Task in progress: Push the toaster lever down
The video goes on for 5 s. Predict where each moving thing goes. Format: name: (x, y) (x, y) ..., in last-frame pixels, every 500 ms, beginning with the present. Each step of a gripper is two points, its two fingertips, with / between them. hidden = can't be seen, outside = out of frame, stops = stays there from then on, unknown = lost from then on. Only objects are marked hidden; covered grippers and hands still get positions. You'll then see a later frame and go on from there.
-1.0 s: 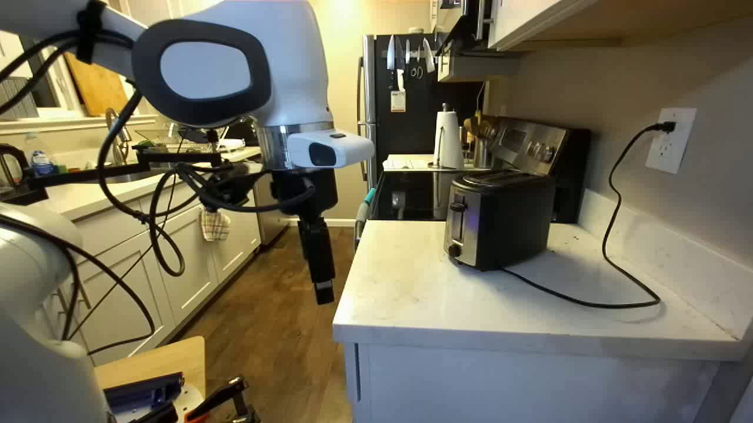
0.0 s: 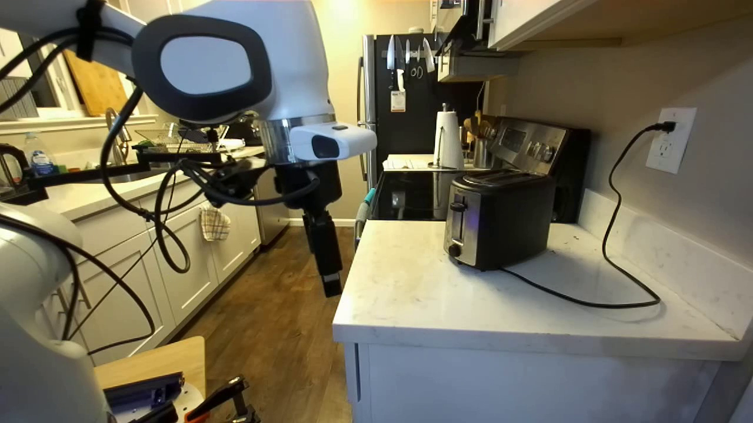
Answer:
black toaster lever: (458, 207) (458, 207) (458, 207) (458, 207) (458, 207) (458, 207) (458, 207) (458, 208) (458, 213) (456, 227) (455, 236)
gripper: (334, 293)/(326, 264) (397, 182)/(375, 171) (411, 143)/(392, 138) (430, 162)/(424, 160) (453, 171)/(452, 171) (456, 183)/(456, 182) (458, 197)/(458, 197) (460, 206)/(460, 206) (459, 211)/(459, 211) (458, 223)/(458, 223) (457, 235)/(457, 235)

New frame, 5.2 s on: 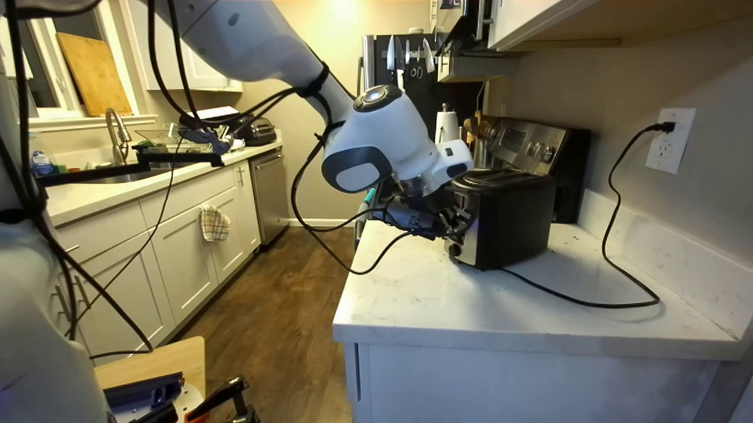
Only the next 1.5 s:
gripper: (457, 234)/(457, 234) (447, 224)/(447, 224) (397, 211)/(397, 211) (351, 173)/(351, 173)

